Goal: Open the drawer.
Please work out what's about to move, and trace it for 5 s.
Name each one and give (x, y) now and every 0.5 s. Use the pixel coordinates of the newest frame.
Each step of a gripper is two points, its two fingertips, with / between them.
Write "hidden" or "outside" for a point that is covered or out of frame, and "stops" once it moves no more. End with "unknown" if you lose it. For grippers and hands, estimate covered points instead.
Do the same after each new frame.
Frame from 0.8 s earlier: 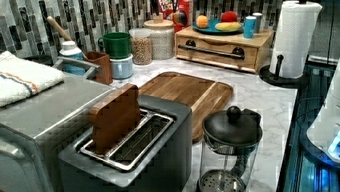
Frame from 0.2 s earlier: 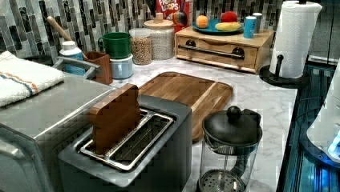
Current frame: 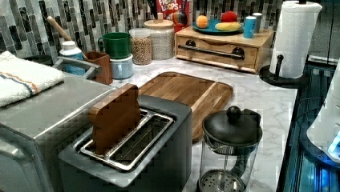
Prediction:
black robot gripper: (156, 16)/(171, 6) (173, 26)/(187, 16) (185, 30)/(199, 21) (191, 31)/(203, 21) (188, 38)/(199, 28) (194, 50)/(204, 40) (198, 60)/(208, 49) (201, 65)/(211, 53) (200, 65)/(211, 54) (198, 66)/(210, 54) (186, 72)/(198, 60)

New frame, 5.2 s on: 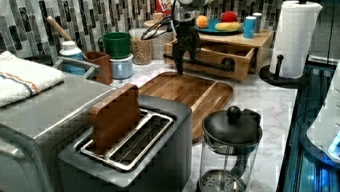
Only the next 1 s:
black robot gripper: (180, 75)/(192, 63) (174, 80)/(187, 68) (174, 81)/(188, 69)

